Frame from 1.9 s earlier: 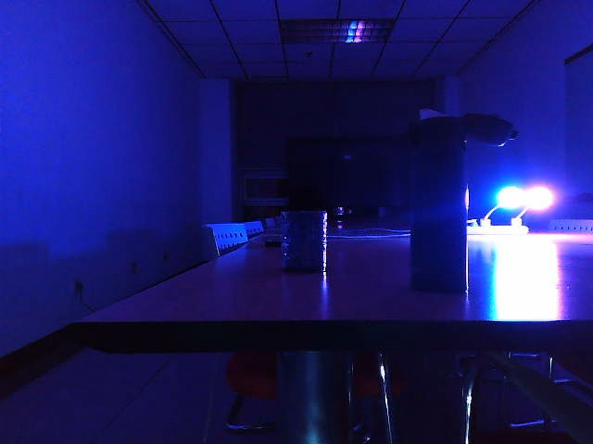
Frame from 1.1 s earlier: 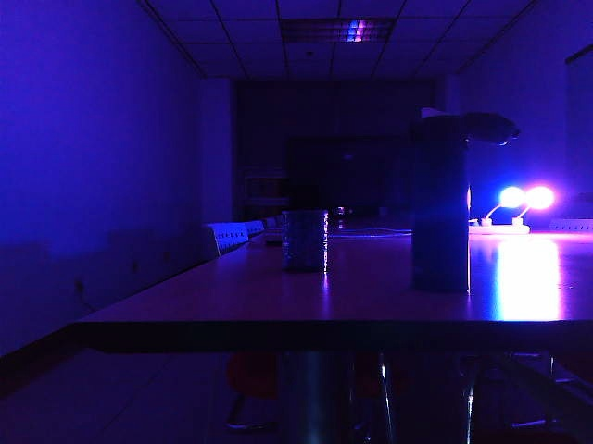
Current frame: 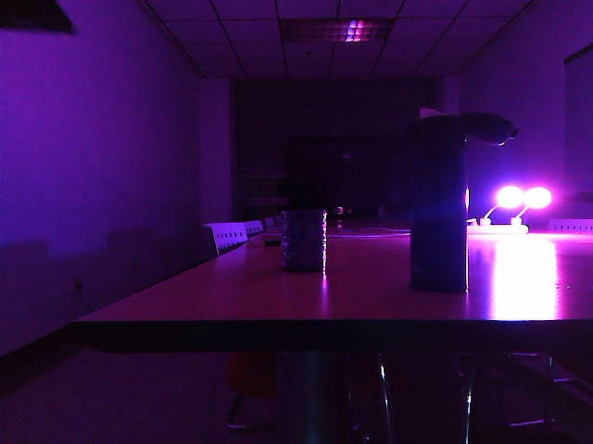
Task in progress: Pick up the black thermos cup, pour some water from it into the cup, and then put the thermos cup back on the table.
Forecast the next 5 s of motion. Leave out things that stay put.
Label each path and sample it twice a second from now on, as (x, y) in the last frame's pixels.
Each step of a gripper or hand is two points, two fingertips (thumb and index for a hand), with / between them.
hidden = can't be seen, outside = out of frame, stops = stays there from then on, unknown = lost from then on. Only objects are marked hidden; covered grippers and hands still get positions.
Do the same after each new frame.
textured glass mug: (304, 241) (304, 241) (304, 241) (304, 241) (304, 241) (318, 240) (325, 240) (327, 240) (338, 240) (353, 241) (359, 241)
human hand: outside outside outside outside outside outside outside outside outside (0, 121)/(83, 88) (1, 100)/(163, 113)
robot's left gripper: (75, 31)/(76, 30) (149, 84)/(198, 70) (204, 166)/(244, 158) (230, 201)/(248, 200) (259, 216)/(272, 216) (285, 236)/(296, 235) (278, 241)/(302, 241) (281, 234)/(304, 234) (296, 240)/(318, 239) (310, 240)/(333, 239) (312, 231)/(333, 229)

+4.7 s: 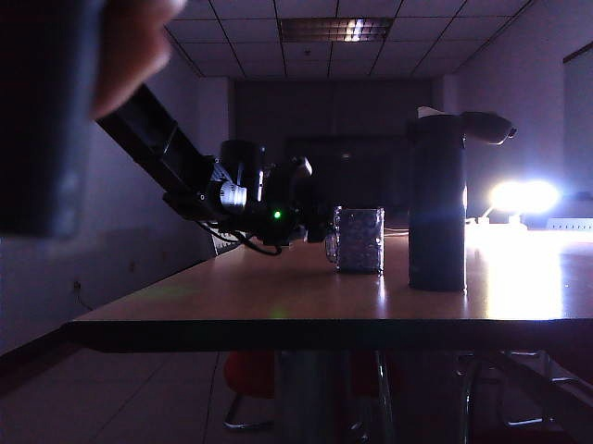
textured glass mug: (358, 241) (361, 241) (364, 241) (369, 241) (374, 241) (379, 241) (380, 241) hidden (385, 240) (361, 237) (346, 239)
dark rectangular case: (39, 116) (94, 142) (144, 157) (164, 160) (186, 177) (236, 204) (258, 215) (271, 222) (165, 212) hidden hidden
human hand: (0, 92)/(100, 104) (2, 105)/(208, 120) (7, 112)/(300, 130) (28, 117)/(318, 132) (50, 129)/(346, 140) (110, 181)/(381, 169) (134, 201)/(399, 181) (143, 205)/(419, 185) (40, 169)/(341, 159) (9, 75)/(210, 34) outside
robot's left gripper: (312, 235)/(337, 233) (316, 230)/(331, 229) (332, 236)/(346, 235) (336, 239)/(338, 239) (328, 238)/(355, 236) (335, 232)/(359, 230) (342, 237)/(354, 236) (355, 240)/(357, 240) (354, 242)/(354, 242) (331, 243)/(331, 243) (314, 240)/(315, 240)

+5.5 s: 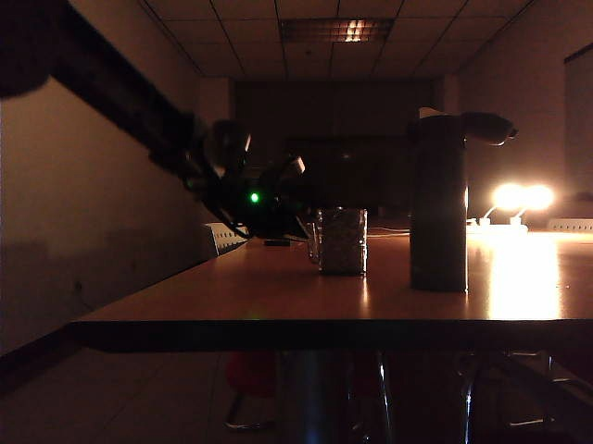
textured glass mug: (342, 241) (340, 240) (344, 242) (344, 242) (344, 242) (344, 242) (345, 242) (358, 244) (378, 244) (384, 244) (384, 244)
robot's left gripper: (310, 241)/(311, 241) (302, 264)/(303, 264) (299, 237)/(300, 237) (307, 210)/(310, 210) (320, 178)/(321, 178) (341, 189)/(342, 189) (338, 203)/(339, 203) (346, 212)/(346, 212) (335, 203)/(336, 202) (330, 187)/(331, 186) (318, 104)/(319, 103)
robot's right gripper: outside outside outside outside outside outside outside outside outside outside (473, 77)/(527, 109)

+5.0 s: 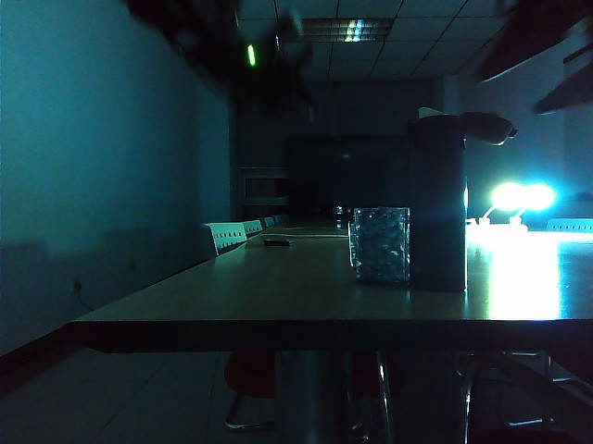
black thermos cup: (440, 199) (440, 199) (440, 199) (440, 199) (440, 199) (441, 199) (444, 199) (456, 197) (457, 176) (462, 192) (465, 191)
robot's left gripper: (319, 108)/(320, 108) (295, 76)/(296, 75) (297, 77)/(298, 76) (298, 77)/(299, 76) (298, 80)/(298, 79) (299, 80)/(300, 79) (299, 79)/(300, 78) (299, 79)/(300, 79) (301, 78)/(302, 78) stops
robot's right gripper: (477, 75)/(530, 107) (445, 122)/(509, 130) (422, 169)/(486, 178) (422, 174)/(486, 184) (405, 175)/(465, 185) (399, 181)/(458, 190) (412, 187)/(456, 192) (424, 185)/(470, 185) (423, 170)/(465, 158) (425, 200)/(463, 182) (429, 203)/(461, 178)

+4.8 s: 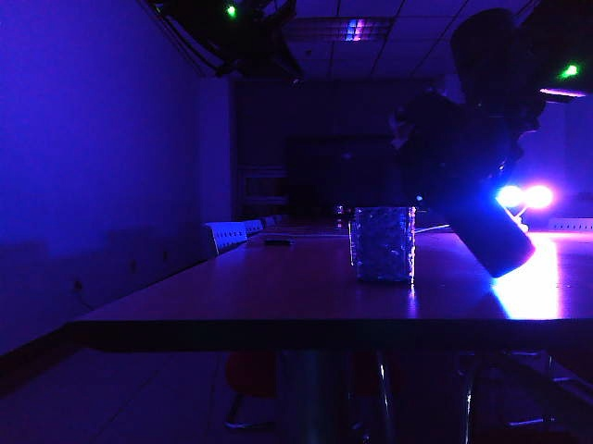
textured glass mug: (384, 244) (384, 244) (384, 244) (384, 244) (384, 244) (386, 245) (390, 246) (396, 247) stops
black thermos cup: (464, 190) (468, 193) (469, 197) (468, 195) (469, 192) (473, 190) (474, 186) (473, 183) (473, 182) (481, 179) (487, 177)
robot's right gripper: (428, 202)/(462, 178) (432, 209)/(459, 178) (435, 213)/(457, 180) (435, 217)/(453, 182) (439, 218)/(450, 181) (446, 218)/(454, 180) (450, 216)/(454, 177) (451, 214)/(453, 174) (449, 206)/(454, 166) (460, 206)/(468, 166) (464, 206)/(467, 165)

